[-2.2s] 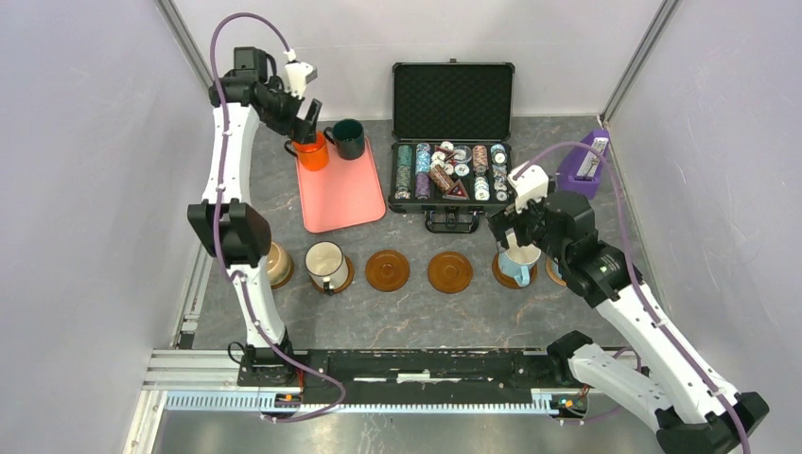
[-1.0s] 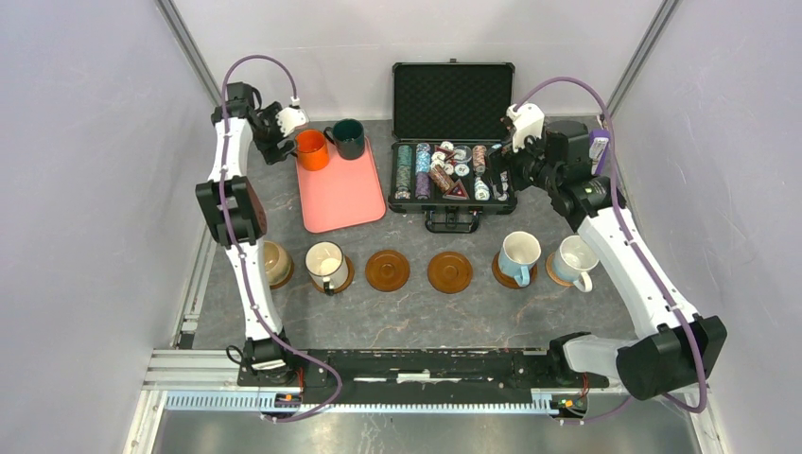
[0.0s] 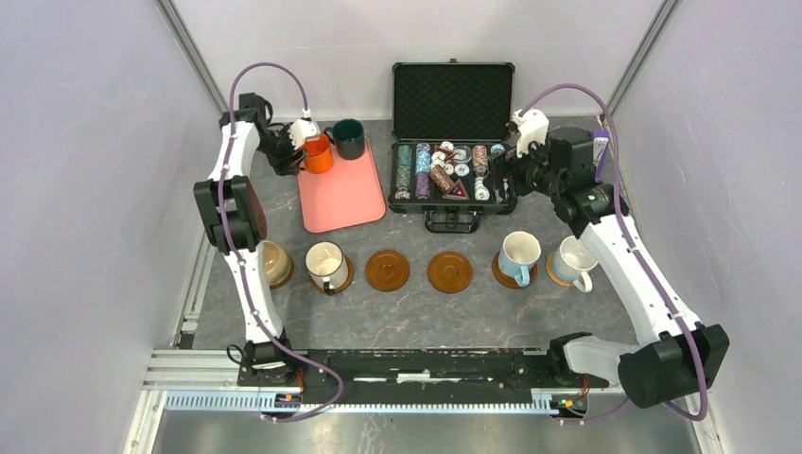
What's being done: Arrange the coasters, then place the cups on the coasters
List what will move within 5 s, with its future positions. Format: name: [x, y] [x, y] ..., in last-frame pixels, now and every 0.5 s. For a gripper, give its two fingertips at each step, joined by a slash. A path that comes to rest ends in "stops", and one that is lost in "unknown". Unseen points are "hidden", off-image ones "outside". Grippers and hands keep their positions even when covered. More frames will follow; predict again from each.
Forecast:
orange mug: [317, 153] [318, 153] [318, 153] [319, 151] [315, 150] [347, 144] [403, 187] [445, 238] [455, 258] stops
robot's left gripper: [294, 158]/[300, 173] [296, 152]/[308, 165] [297, 160]/[308, 170] [304, 166]/[308, 168] [300, 165]/[304, 166] [334, 159]/[339, 160] [400, 211]/[406, 211] [431, 262]/[437, 264] [443, 280]/[448, 282] [444, 283]/[449, 284] [435, 282]/[456, 288]
robot's right gripper: [485, 180]/[517, 162] [485, 180]/[518, 162] [486, 179]/[519, 162] [486, 179]/[519, 162] [490, 177]/[524, 160] [514, 162]/[554, 153] [525, 154]/[566, 149] [536, 155]/[578, 153] [531, 157]/[572, 154] [529, 159]/[570, 155] [528, 166]/[568, 163]

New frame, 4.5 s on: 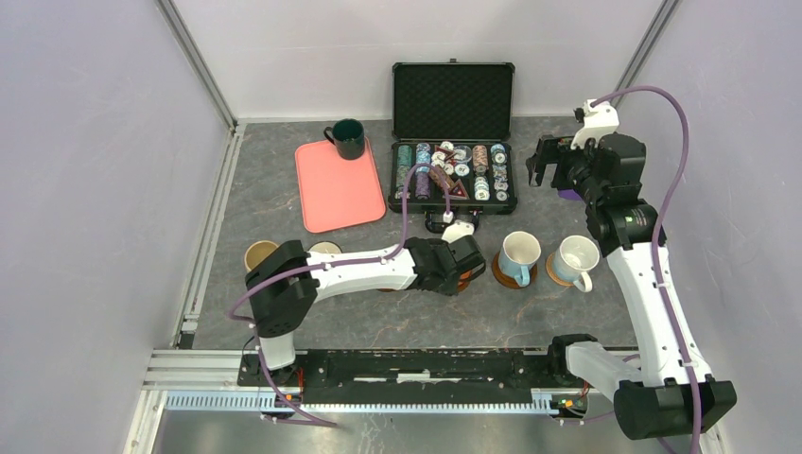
robot's left gripper: [444, 283]/[449, 285] [435, 282]/[457, 288] [417, 274]/[426, 279] [420, 277]/[424, 279] [426, 276]/[442, 285] [405, 254]/[436, 271] [333, 116]/[360, 127] [283, 102]/[314, 109] [299, 113]/[327, 113] [310, 126]/[333, 125] [317, 133]/[333, 132]
robot's right gripper: [529, 159]/[570, 156] [528, 166]/[568, 163] [525, 170]/[565, 166] [523, 175]/[562, 170] [523, 175]/[561, 171] [516, 173]/[553, 168] [510, 171]/[546, 164] stops

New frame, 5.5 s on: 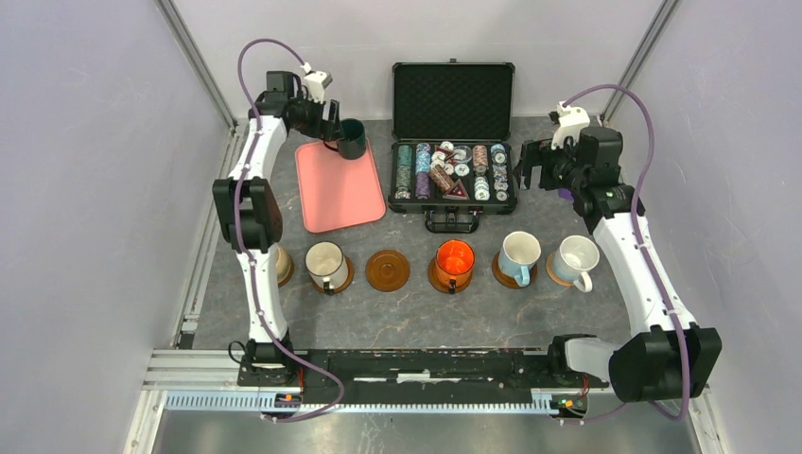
dark green mug: [348, 139] [348, 139] [352, 141] [355, 143] [356, 141] [348, 135] [349, 128] [366, 187] [384, 245] [385, 254] [387, 256]
robot's left gripper: [322, 128]/[343, 135] [311, 129]/[326, 148] [325, 138]/[336, 158] [340, 157]/[346, 168] [345, 152]/[352, 157] [346, 156]/[349, 158] [342, 146]/[347, 147] [386, 215]/[390, 216] [375, 259]/[380, 260] [374, 268]/[378, 269] [376, 270]/[381, 271]
robot's right gripper: [515, 170]/[551, 163] [514, 170]/[550, 163] [513, 171]/[548, 164] [512, 175]/[547, 168] [512, 175]/[547, 168] [511, 175]/[546, 169] [513, 178]/[548, 171] [521, 184]/[556, 176] [524, 197]/[559, 190] stops

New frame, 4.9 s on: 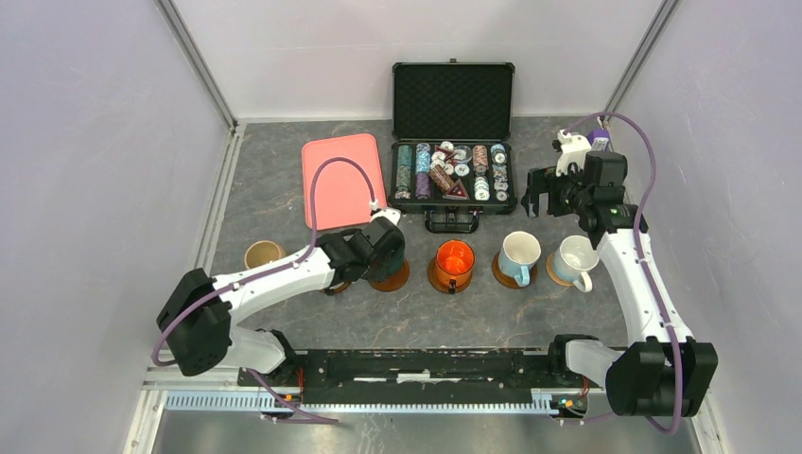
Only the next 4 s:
robot's left gripper: [377, 269]/[381, 270] [375, 272]/[382, 274] [370, 278]/[385, 283] [367, 267]/[373, 270] [360, 270]/[372, 275] [360, 270]/[378, 278] [352, 219]/[387, 231] [301, 133]/[333, 128] [276, 165]/[307, 160]
robot's right gripper: [523, 200]/[558, 192] [523, 201]/[558, 193] [524, 201]/[559, 194] [525, 203]/[560, 196] [525, 204]/[560, 196] [526, 204]/[561, 197] [521, 197]/[554, 187] [524, 163]/[556, 149] [535, 180]/[567, 167]

